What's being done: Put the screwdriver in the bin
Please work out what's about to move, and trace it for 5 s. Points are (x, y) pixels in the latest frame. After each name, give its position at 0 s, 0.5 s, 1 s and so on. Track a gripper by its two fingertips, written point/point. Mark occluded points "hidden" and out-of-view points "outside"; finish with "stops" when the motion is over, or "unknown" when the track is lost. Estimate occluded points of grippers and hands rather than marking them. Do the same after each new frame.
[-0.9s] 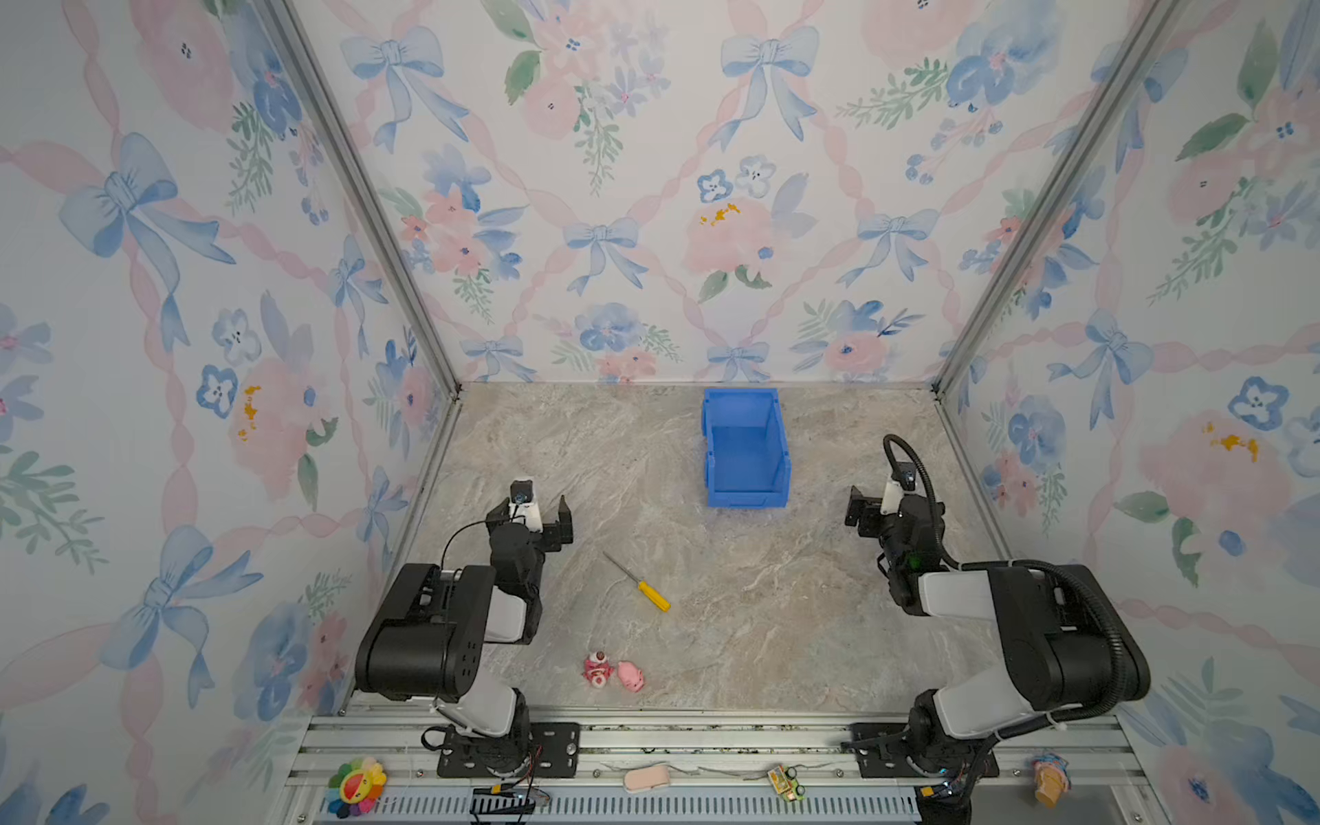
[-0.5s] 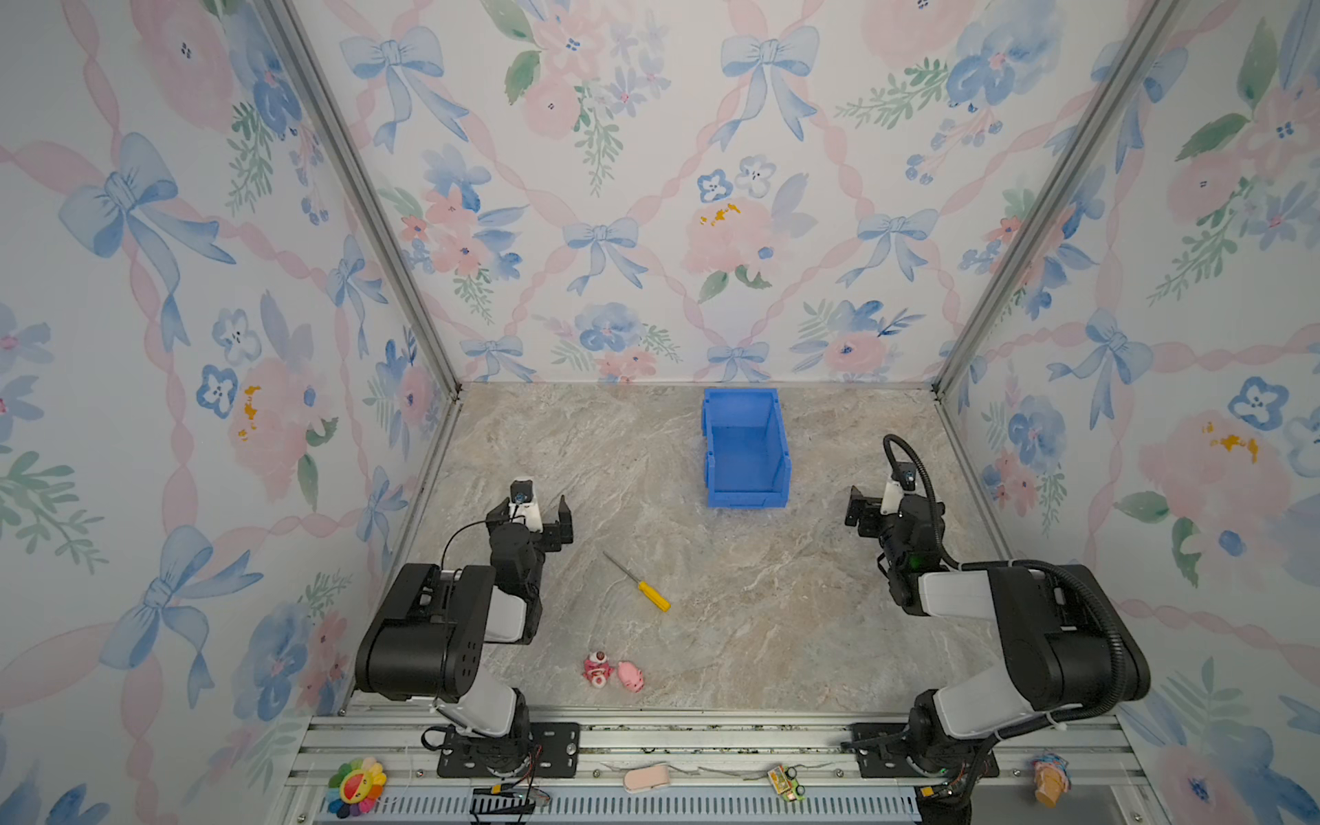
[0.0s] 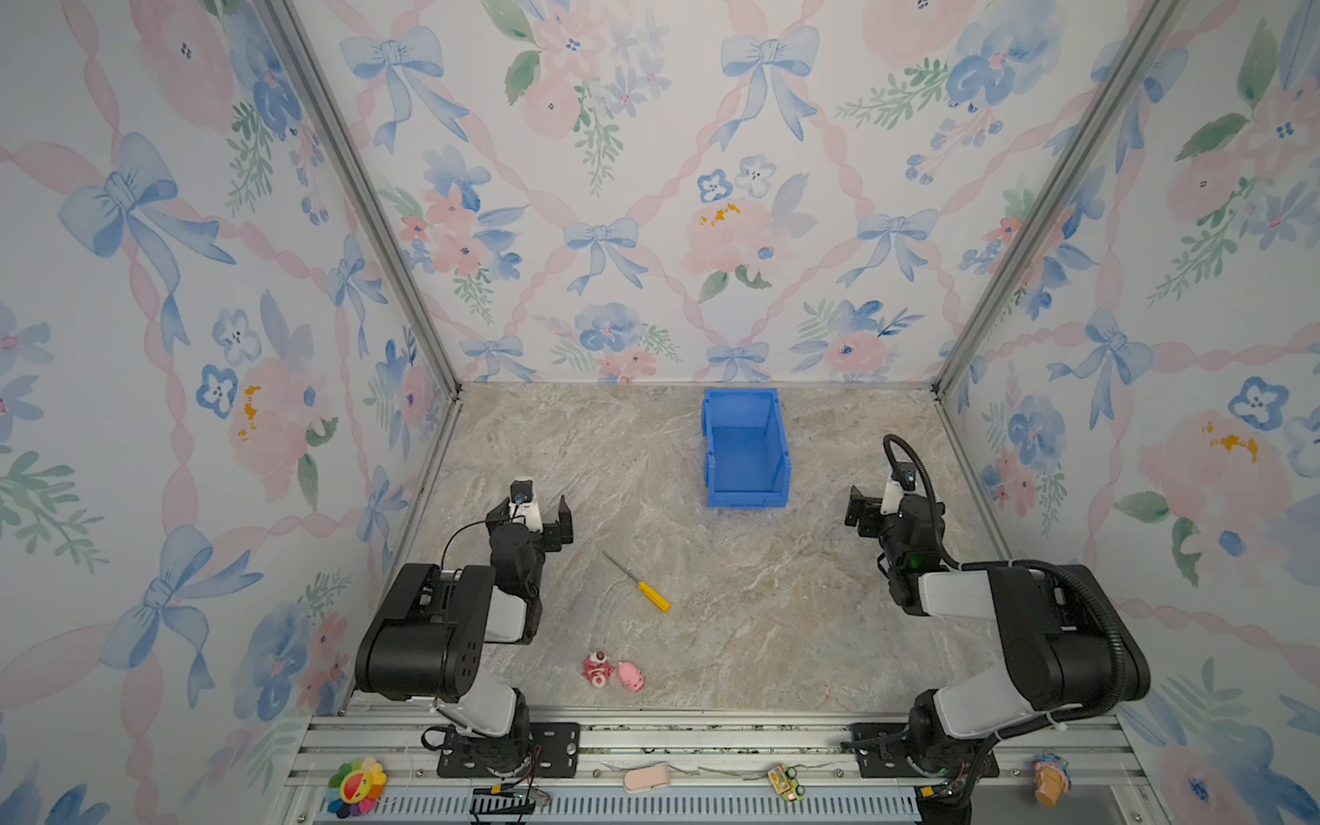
left gripper: (507, 497)/(563, 495) (497, 483)/(555, 478) (495, 489)/(557, 485) (515, 484)/(577, 477) (564, 512)/(620, 502) (599, 550)/(646, 546) (626, 580)/(667, 581) (634, 589)/(672, 592) (640, 598)/(667, 601) (643, 604)/(657, 606) (664, 578)/(676, 580)
right gripper: (854, 487)/(910, 487) (854, 481)/(912, 481) (862, 499)/(924, 499) (843, 502)/(908, 502) (814, 508)/(880, 508) (805, 508)/(871, 508) (805, 506)/(871, 506) (811, 509)/(877, 509) stops

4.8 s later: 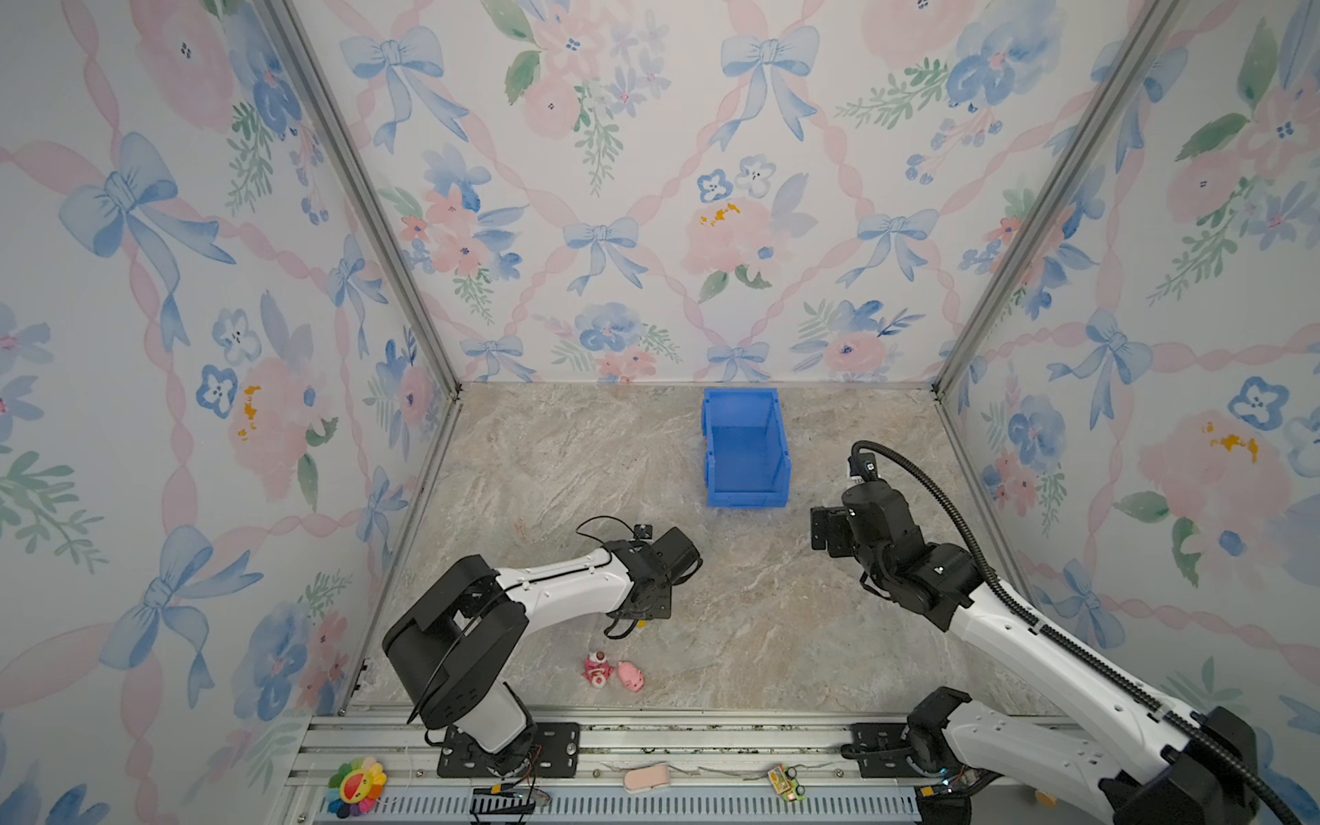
yellow-handled screwdriver: (652, 592) hidden hidden hidden hidden (753, 466) stops
left gripper: (643, 604)/(656, 606) (695, 538)/(707, 540) (737, 483)/(750, 485) (749, 466)/(761, 468) (742, 464)/(759, 466) (734, 458)/(766, 463) (712, 475)/(752, 482) (581, 516)/(649, 518) (523, 538)/(597, 538) (503, 536)/(570, 533) (495, 520)/(556, 514)
right gripper: (813, 511)/(879, 511) (827, 515)/(893, 515) (835, 519)/(901, 519) (825, 522)/(891, 522) (815, 517)/(881, 517) (824, 511)/(890, 511) (855, 511)/(921, 514) (868, 542)/(933, 545) (860, 545)/(923, 545) (853, 527)/(913, 527) (849, 505)/(906, 505)

